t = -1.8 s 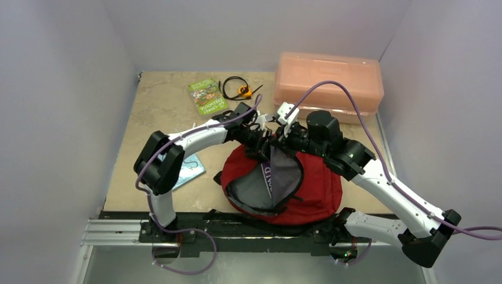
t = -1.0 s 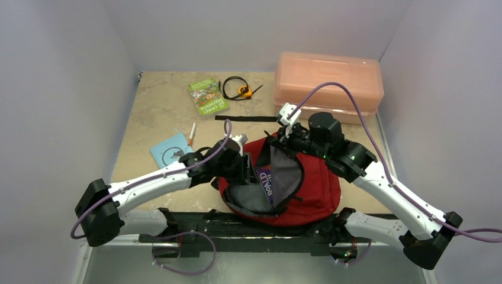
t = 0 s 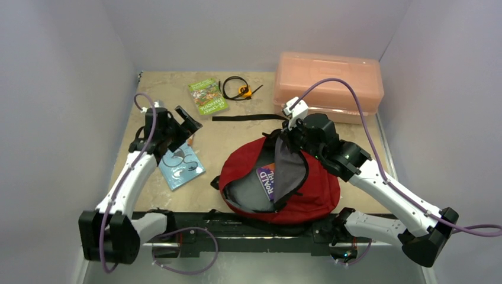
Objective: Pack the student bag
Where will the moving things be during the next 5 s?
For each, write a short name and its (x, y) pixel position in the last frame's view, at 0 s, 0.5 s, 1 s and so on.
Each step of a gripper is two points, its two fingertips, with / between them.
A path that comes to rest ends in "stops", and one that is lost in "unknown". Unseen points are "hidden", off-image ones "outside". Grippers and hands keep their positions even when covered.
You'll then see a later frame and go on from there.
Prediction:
green book: (208, 97) (208, 97) (209, 95) (211, 93) (211, 91) (212, 91) (204, 98) (201, 101) (198, 105) stops
robot's left gripper: (185, 140)/(200, 125) (192, 107)/(204, 93) (199, 111)/(207, 102) (204, 105)/(208, 100) (206, 101)/(209, 96) (209, 102)/(209, 102) (201, 92)/(201, 92) (195, 94)/(196, 93) (190, 92)/(190, 92) (191, 93)/(191, 93) (192, 97)/(192, 97)
robot's right gripper: (281, 134)/(281, 134) (277, 137)/(277, 137) (277, 137)/(277, 137) (277, 138)/(277, 138) (277, 137)/(277, 137) (277, 137)/(277, 137) (250, 147)/(266, 137) (208, 99)/(226, 102) (207, 102)/(221, 113) (207, 104)/(219, 117) (203, 106)/(210, 118)

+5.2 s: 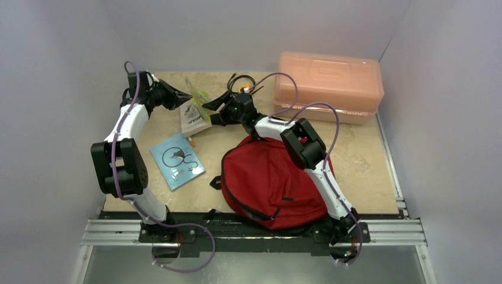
green book: (196, 109) (192, 112) (191, 107) (193, 99) (193, 97) (192, 99) (190, 108) (190, 122) (184, 136) (180, 146) (187, 145)
robot's left gripper: (191, 96)/(191, 96) (190, 102)/(190, 101) (176, 125)/(185, 112) (190, 141)/(197, 125) (197, 122)/(202, 106) (194, 115)/(195, 104) (195, 112)/(195, 109) (184, 131)/(186, 128) (171, 141)/(175, 139) (172, 151)/(176, 149) (181, 152)/(185, 151)
robot's right gripper: (203, 107)/(208, 117) (203, 112)/(205, 115) (204, 109)/(205, 112) (209, 99)/(210, 103) (209, 96)/(208, 100) (210, 103)/(209, 107) (216, 108)/(216, 113) (236, 141)/(252, 138) (223, 184)/(243, 169) (231, 189)/(243, 178) (243, 168)/(243, 168)

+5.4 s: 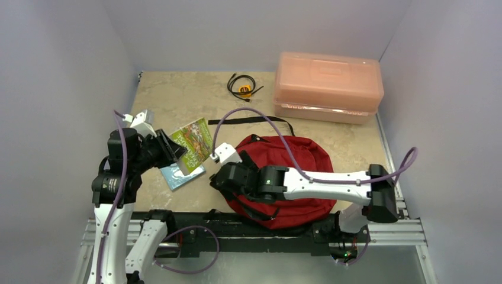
green book: (192, 145) (185, 147) (178, 149) (202, 156) (232, 165) (259, 173) (267, 177) (268, 181) (266, 180) hidden hidden
robot's left gripper: (181, 149)/(185, 148) (154, 154)/(160, 152) (160, 154)/(165, 152) (196, 148)/(199, 147) (225, 167)/(227, 165) (259, 171)/(262, 169) (275, 169)/(282, 165) (246, 171)/(264, 167) (172, 165)/(193, 154) (153, 171)/(166, 153) (161, 176)/(168, 158)
robot's right gripper: (225, 186)/(244, 170) (222, 179)/(237, 167) (241, 166)/(241, 166) (271, 144)/(271, 144) (268, 143)/(268, 143) (269, 142)/(269, 142) (276, 144)/(276, 144) (276, 148)/(276, 148) (265, 156)/(265, 156) (211, 172)/(222, 162) (175, 167)/(185, 158)

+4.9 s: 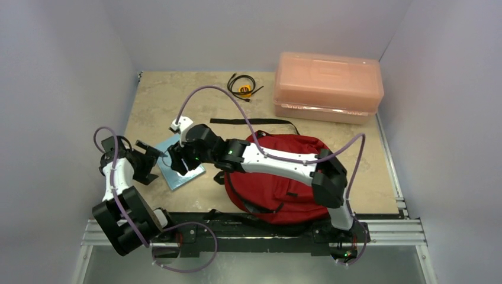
light blue book: (178, 161) (180, 158) (182, 156) (180, 154) (186, 155) (187, 155) (188, 154) (188, 152) (191, 140) (210, 134) (222, 160)
robot's left gripper: (157, 175)/(165, 156) (169, 176)/(174, 158) (171, 175)/(175, 157) (171, 176)/(176, 159) (176, 177)/(181, 160) (177, 180)/(184, 160) (180, 175)/(186, 157) (181, 174)/(187, 157) (174, 158)/(185, 144) (170, 142)/(187, 136) (194, 148)/(208, 147)
robot's right gripper: (173, 166)/(183, 156) (190, 163)/(204, 155) (200, 164)/(208, 160) (196, 156)/(196, 156) (183, 159)/(188, 157) (204, 152)/(215, 149) (206, 154)/(214, 153) (207, 159)/(209, 159) (207, 151)/(208, 151) (234, 137)/(234, 137) (254, 175)/(254, 174)

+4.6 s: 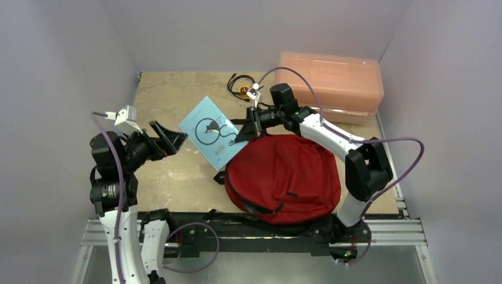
light blue book: (213, 133) (223, 164) (228, 182) (209, 166) (156, 162) (149, 168) (157, 171) (185, 166) (223, 160) (246, 160) (267, 165)
robot's left gripper: (168, 139)/(186, 134) (199, 150)/(212, 150) (219, 167)/(220, 170) (209, 160)/(210, 161) (149, 152)/(151, 152) (140, 161)/(143, 160) (147, 163)/(150, 162) (172, 158)/(175, 157) (212, 156)/(213, 155) (237, 154)/(238, 153) (282, 161)/(283, 159)
robot's right gripper: (235, 141)/(236, 141) (255, 177)/(255, 176) (258, 182)/(257, 181) (247, 167)/(253, 159) (237, 162)/(254, 156) (218, 183)/(236, 169) (243, 173)/(249, 168) (254, 165)/(254, 165) (269, 141)/(269, 141) (263, 144)/(263, 144) (268, 146)/(268, 146)

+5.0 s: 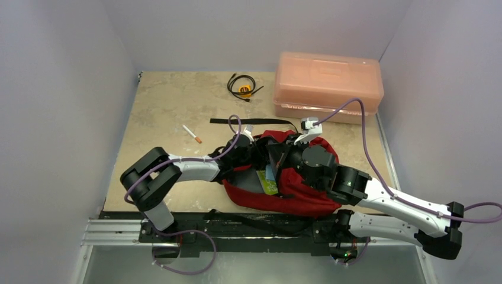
green book: (268, 179) (268, 179) (268, 179) hidden (265, 189) hidden hidden hidden hidden hidden hidden
light blue book: (267, 165) (269, 172) (270, 178) (269, 184) (269, 188) hidden hidden hidden hidden hidden hidden
robot's left gripper: (281, 160)/(282, 159) (273, 167)/(281, 161) (243, 164)/(257, 162) (221, 169)/(235, 169) (228, 162)/(246, 166) (225, 166)/(244, 171) (209, 168)/(229, 169) (239, 183)/(243, 183) (245, 158)/(249, 158) (225, 158)/(241, 162) (236, 168)/(249, 178)
robot's right gripper: (268, 145)/(268, 145) (273, 147)/(273, 147) (273, 150)/(273, 150) (254, 166)/(255, 165) (265, 181)/(266, 180) (235, 192)/(250, 179) (243, 195)/(262, 181) (273, 176)/(295, 176) (274, 168)/(295, 164) (264, 215)/(281, 207) (274, 207)/(285, 207)

